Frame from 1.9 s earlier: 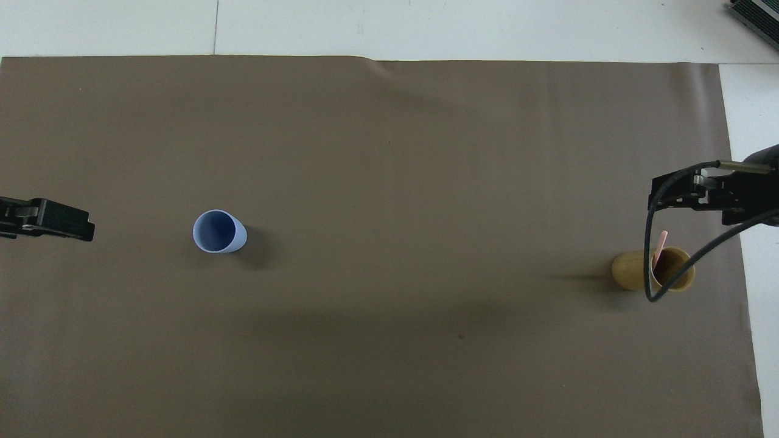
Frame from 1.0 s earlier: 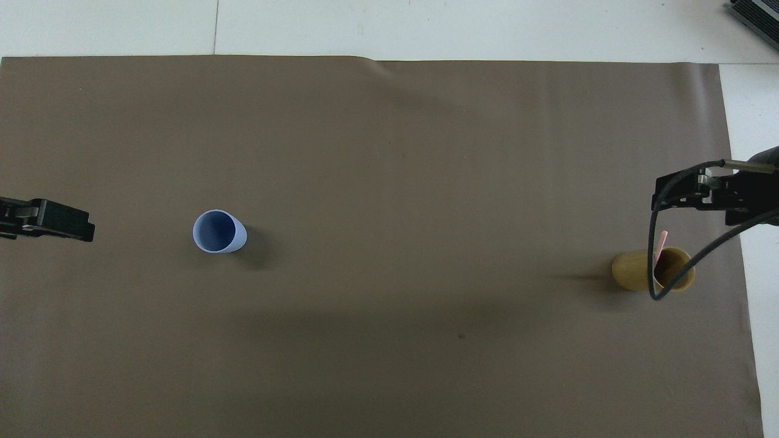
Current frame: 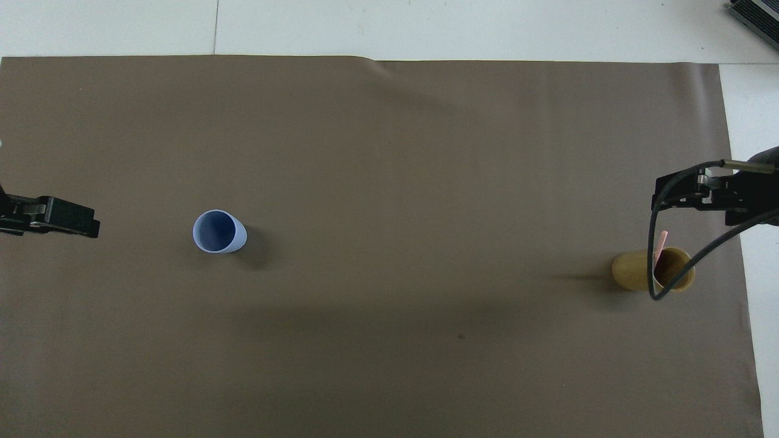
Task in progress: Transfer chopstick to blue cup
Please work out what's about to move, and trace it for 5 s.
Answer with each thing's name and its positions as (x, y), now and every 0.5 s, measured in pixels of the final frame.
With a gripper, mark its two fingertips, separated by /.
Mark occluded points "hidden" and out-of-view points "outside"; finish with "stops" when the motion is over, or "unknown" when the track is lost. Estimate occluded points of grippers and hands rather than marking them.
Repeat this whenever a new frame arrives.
blue cup: (219, 231) (219, 231) (219, 231) (219, 231) (220, 231) (218, 220) (227, 197) (313, 213) (386, 232) (409, 241) (419, 247)
robot's left gripper: (91, 227)/(20, 226) (143, 218)/(85, 218) (186, 209)/(135, 216) (218, 220)/(171, 227) (217, 230)/(180, 235) (203, 221)/(201, 222) (189, 187)/(186, 187) (284, 209)/(282, 209) (372, 228)/(370, 229) (390, 239)/(388, 239) (400, 245)/(396, 245)

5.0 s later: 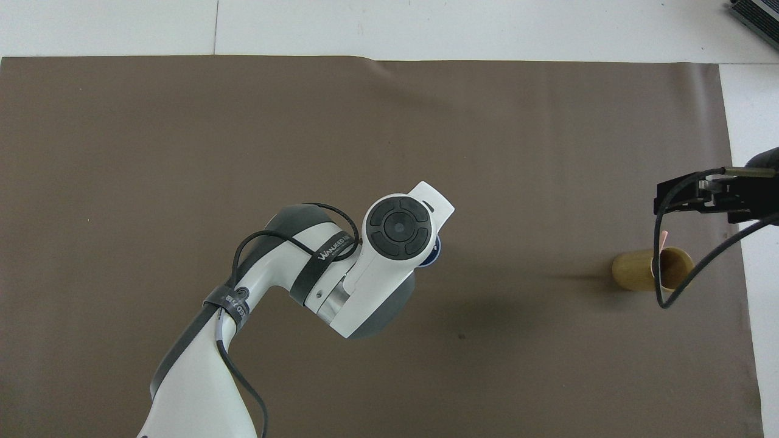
pink chopstick: (656, 257) (656, 257) (656, 257) (656, 257) hidden hidden hidden (602, 236) (497, 229) hidden hidden
robot's left gripper: (399, 245)/(397, 245) (409, 232)/(371, 237) (302, 192)/(248, 200) (198, 197)/(141, 200) (118, 213)/(56, 214) (88, 213)/(18, 213) (77, 217)/(5, 217) stops
robot's right gripper: (729, 215)/(659, 207) (729, 214)/(659, 206) (735, 211)/(664, 206) (703, 216)/(643, 222) (672, 229)/(642, 236) (663, 236)/(658, 237) (703, 229)/(696, 230) (623, 202)/(616, 203) (483, 214)/(477, 215) (440, 216)/(434, 217) (434, 220)/(416, 224)

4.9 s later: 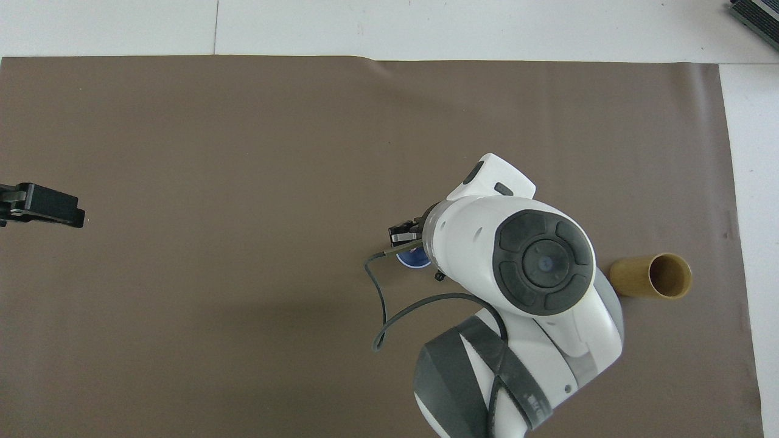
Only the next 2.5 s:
robot's right gripper: (430, 221)/(419, 223) (462, 210)/(407, 217) (589, 190)/(524, 183) (655, 216)/(586, 205) (711, 223)/(639, 216) (724, 222)/(652, 214)

